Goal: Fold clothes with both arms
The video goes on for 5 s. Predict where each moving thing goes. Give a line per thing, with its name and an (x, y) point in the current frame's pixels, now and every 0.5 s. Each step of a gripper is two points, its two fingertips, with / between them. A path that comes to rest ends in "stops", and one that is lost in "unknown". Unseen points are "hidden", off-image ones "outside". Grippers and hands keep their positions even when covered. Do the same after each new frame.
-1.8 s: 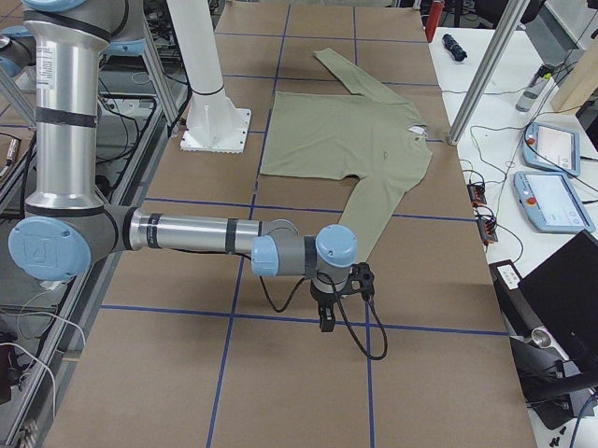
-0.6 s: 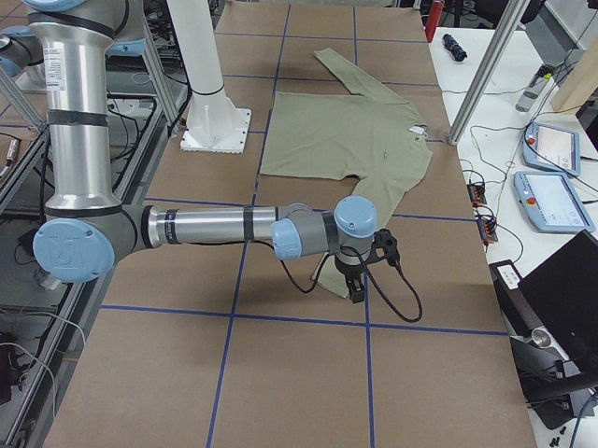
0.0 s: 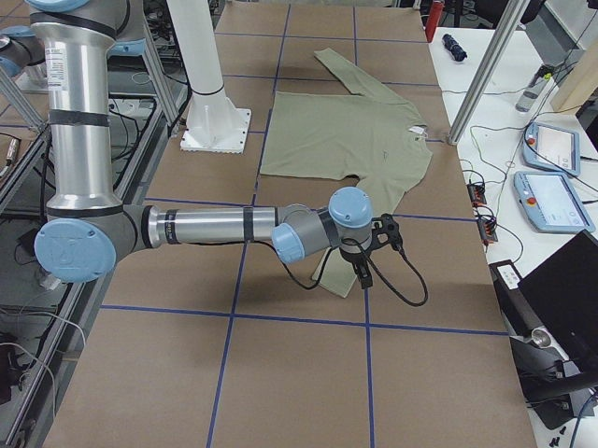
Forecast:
olive green long-sleeved shirt: (349, 149) (349, 149) (349, 149) (349, 149) (349, 149) (349, 149) (349, 149) (349, 147) (349, 143) (348, 139) (346, 136)
robot's right gripper: (357, 245)/(364, 273) (356, 264)/(359, 288) (350, 280)/(352, 300) (349, 277)/(351, 296) (347, 279)/(348, 298) (346, 282)/(347, 298) (351, 276)/(351, 276) (356, 232)/(356, 233) (364, 166)/(364, 166) (375, 115)/(374, 116) (379, 97)/(379, 97)

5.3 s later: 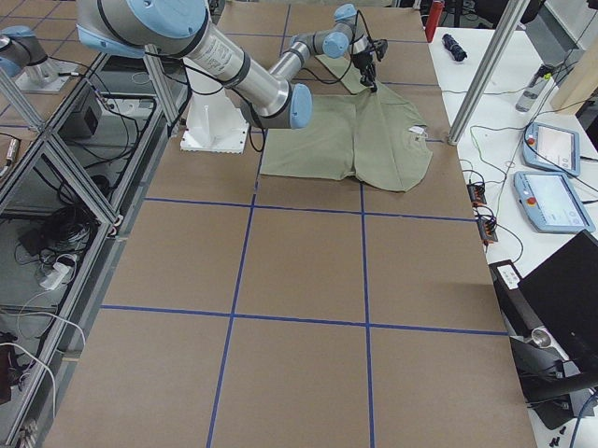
robot's left gripper: outside outside outside outside (351, 7)/(342, 14) (338, 29)/(329, 37) (328, 45)/(318, 53) (324, 51)/(315, 58) (319, 51)/(315, 54) stops
robot's right gripper: (374, 90)/(374, 91) (372, 80)/(372, 80) (375, 74)/(373, 80) (380, 61)/(377, 75) (380, 78)/(381, 94) (373, 130)/(379, 149) (354, 165)/(360, 186) stops

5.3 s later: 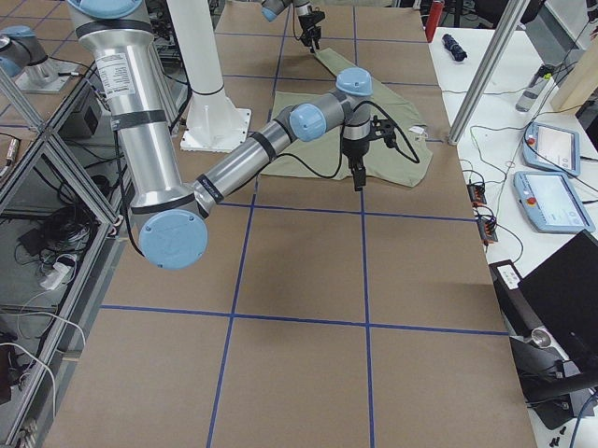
robot's left gripper: (318, 52)/(313, 55) (317, 53)/(312, 57) (316, 55)/(314, 56) (321, 54)/(321, 54) (345, 46)/(345, 46) (375, 48)/(375, 48) (392, 74)/(392, 74) (378, 119)/(378, 119) (352, 145)/(352, 145) (348, 146)/(348, 147) (356, 125)/(351, 133)
robot's right gripper: (352, 169)/(358, 190) (352, 170)/(358, 191) (352, 170)/(358, 191) (349, 182)/(355, 203) (338, 221)/(348, 244) (330, 248)/(338, 274) (332, 248)/(340, 274) (332, 247)/(341, 274) (332, 248)/(340, 274) (335, 246)/(343, 272) (356, 219)/(367, 243)

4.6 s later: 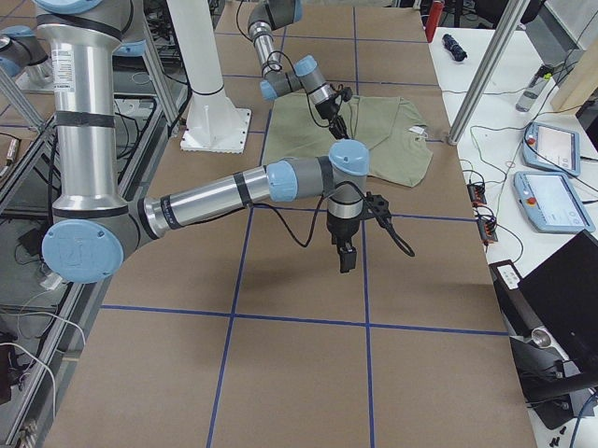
robot's left gripper: (349, 144)/(347, 147) (358, 121)/(353, 129) (362, 86)/(354, 94) (366, 60)/(356, 68) (367, 52)/(355, 60) stops
robot's right gripper: (336, 244)/(345, 270) (359, 212)/(371, 236) (370, 168)/(384, 187) (366, 136)/(378, 150) (363, 126)/(372, 135) (358, 132)/(365, 139) (355, 138)/(363, 143) (355, 141)/(361, 145) (359, 143)/(359, 144) (371, 142)/(371, 142) (384, 155)/(384, 155)

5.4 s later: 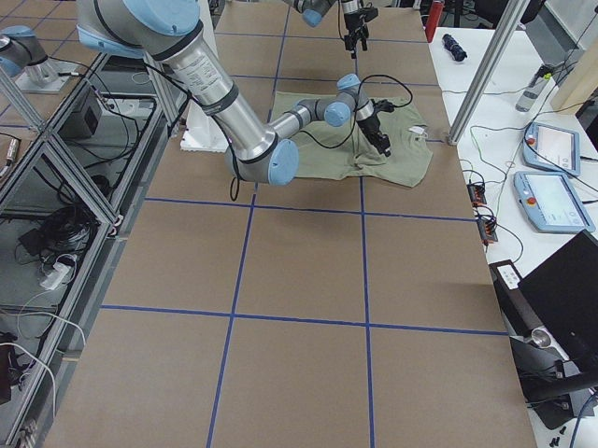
robot's left gripper: (365, 53)/(354, 61) (364, 54)/(354, 61) (364, 54)/(354, 61) (364, 54)/(354, 61) (364, 54)/(354, 61) (364, 53)/(354, 61) (364, 53)/(354, 61) (364, 53)/(354, 60) (352, 49)/(345, 55) (323, 57)/(319, 60) (295, 77)/(296, 80)
robot's right gripper: (381, 151)/(388, 154) (374, 146)/(384, 152) (372, 150)/(379, 155) (374, 154)/(375, 155) (380, 157)/(380, 157) (388, 168)/(388, 168) (389, 174)/(390, 174) (380, 162)/(388, 167) (354, 144)/(360, 160) (312, 137)/(310, 157) (290, 150)/(285, 171)

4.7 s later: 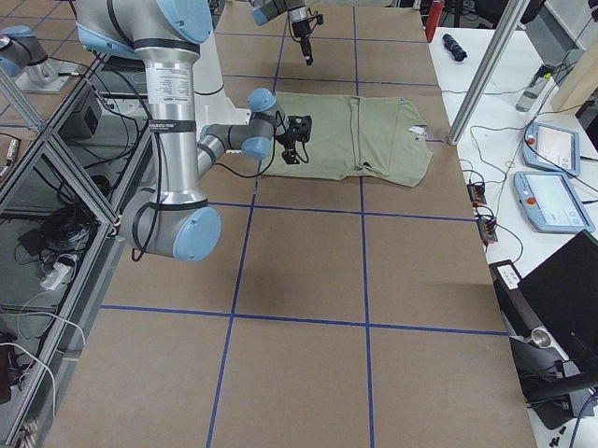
robot's left gripper: (310, 66)/(308, 69) (289, 83)/(290, 86) (285, 91)/(286, 94) (282, 93)/(283, 97) (279, 96)/(279, 98) stops
robot's right gripper: (300, 144)/(296, 164) (287, 153)/(281, 173) (286, 154)/(280, 174) (285, 154)/(279, 174) (283, 154)/(278, 174) (280, 154)/(274, 172) (274, 159)/(266, 173) (270, 161)/(263, 173) (269, 163)/(262, 175) (268, 164)/(262, 176) (267, 168)/(266, 170)

